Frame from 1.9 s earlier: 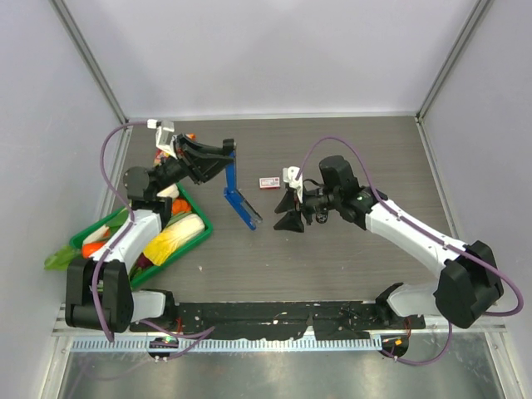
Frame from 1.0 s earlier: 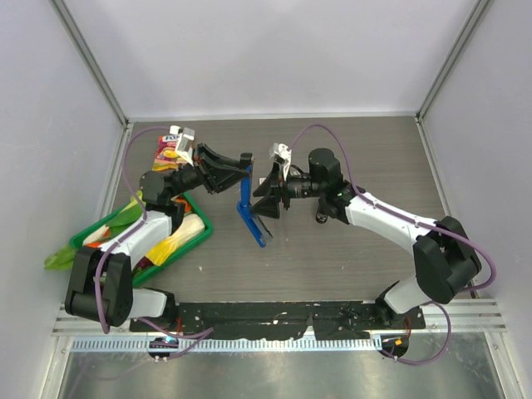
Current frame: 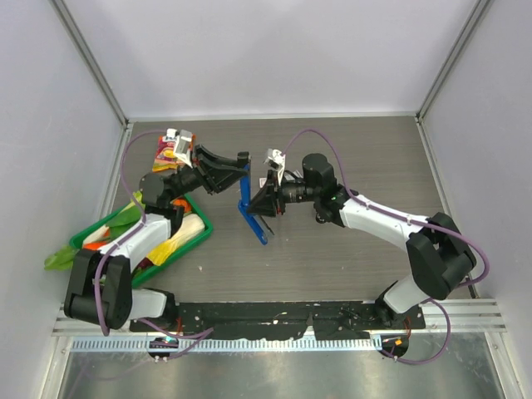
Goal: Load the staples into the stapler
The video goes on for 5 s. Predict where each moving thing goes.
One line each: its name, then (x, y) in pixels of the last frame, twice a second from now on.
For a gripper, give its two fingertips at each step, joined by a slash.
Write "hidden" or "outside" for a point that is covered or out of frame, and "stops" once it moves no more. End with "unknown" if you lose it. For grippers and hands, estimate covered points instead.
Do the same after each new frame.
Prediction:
blue stapler: (249, 204) (256, 196) (261, 193) (257, 205) (252, 218) stops
robot's left gripper: (244, 164)/(246, 169) (220, 149)/(227, 160) (180, 151)/(196, 158) (158, 157)/(179, 160) (155, 158)/(177, 160) (156, 160)/(178, 162) (156, 160)/(177, 162) (159, 159)/(179, 162) stops
robot's right gripper: (247, 209)/(248, 205) (257, 196)/(258, 192) (260, 200)/(264, 196) (255, 210)/(259, 207) (250, 220)/(255, 218) (250, 222)/(255, 220) (246, 223)/(256, 217) (277, 182)/(292, 175) (326, 194)/(342, 192) (319, 197)/(336, 197) (313, 210)/(331, 209)

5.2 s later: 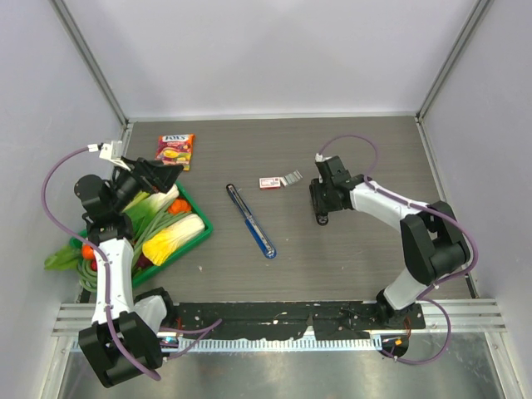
black stapler: (319, 204) (306, 209) (296, 214) (293, 216) (293, 217) (293, 218) (293, 219) (293, 219) (293, 212) (293, 197) (290, 210)
robot's left gripper: (161, 161)/(181, 164) (162, 161)/(181, 164) (168, 160)/(187, 167) (234, 155)/(245, 177) (309, 185)/(305, 212) (302, 207)/(293, 228) (301, 216)/(297, 227) (302, 218)/(300, 225) (301, 210)/(301, 217) (295, 190)/(296, 199) (290, 205)/(291, 213)
robot's right gripper: (317, 210)/(325, 209) (304, 218)/(312, 213) (298, 222)/(304, 216) (312, 200)/(329, 187) (357, 177)/(381, 168) (357, 181)/(380, 173) (357, 182)/(380, 174) (358, 182)/(380, 174) (355, 186)/(376, 176) (331, 209)/(342, 189) (307, 214)/(311, 187)

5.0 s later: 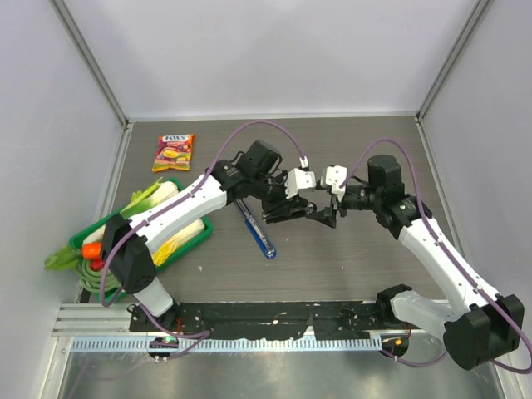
black stapler: (289, 211) (289, 210) (289, 208) (284, 203) (272, 182) (268, 185) (265, 188) (267, 193) (269, 195) (269, 195) (274, 191)
robot's left gripper: (290, 205)/(291, 214) (291, 208)/(292, 216) (290, 202)/(292, 210) (285, 189)/(287, 196) (256, 149)/(259, 154) (231, 127)/(235, 130) (251, 146)/(253, 151) (264, 158)/(266, 163) stops
robot's right gripper: (306, 215)/(309, 188) (302, 212)/(303, 194) (302, 216)/(304, 201) (301, 216)/(303, 203) (296, 211)/(299, 200) (293, 226)/(295, 208) (289, 205)/(291, 185) (274, 203)/(275, 187) (267, 207)/(267, 193) (265, 206)/(265, 199) (266, 202)/(266, 197)

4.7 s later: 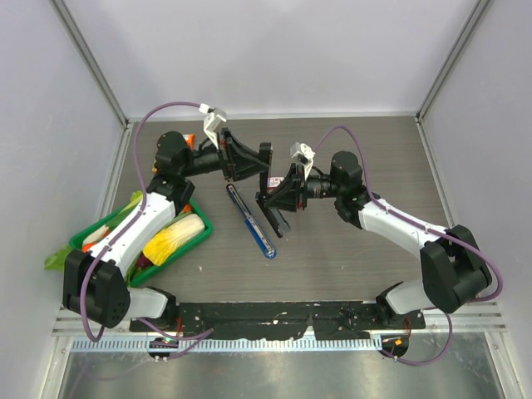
black stapler: (269, 195) (278, 188) (288, 180) (300, 176) (323, 188) (332, 194) (330, 195) (327, 197) (323, 198) stops
robot's left gripper: (267, 159)/(269, 164) (257, 150)/(259, 155) (242, 137)/(249, 148) (221, 149)/(239, 166) (189, 177)/(214, 195) (186, 185)/(211, 203) (187, 189)/(212, 207) stops
robot's right gripper: (265, 205)/(265, 200) (271, 193)/(272, 188) (283, 183)/(284, 178) (308, 178)/(312, 175) (330, 186)/(336, 184) (331, 192)/(336, 190) (329, 197)/(334, 196) (325, 198)/(331, 196) (320, 202)/(325, 200) (318, 198)/(326, 196) (298, 170)/(308, 166)

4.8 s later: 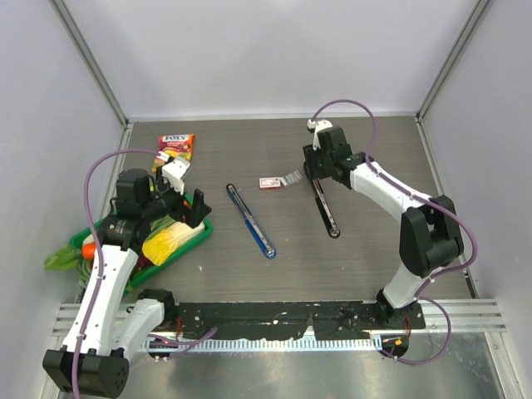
robot's right gripper: (308, 173)/(320, 169) (292, 181)/(297, 178) (291, 175)/(295, 173) (292, 177)/(296, 175) (294, 175)/(299, 173) (296, 176)/(301, 173) (298, 176)/(301, 174) (298, 176)/(301, 174) (297, 172)/(299, 171) (302, 170)/(305, 169) (327, 200)/(329, 199)

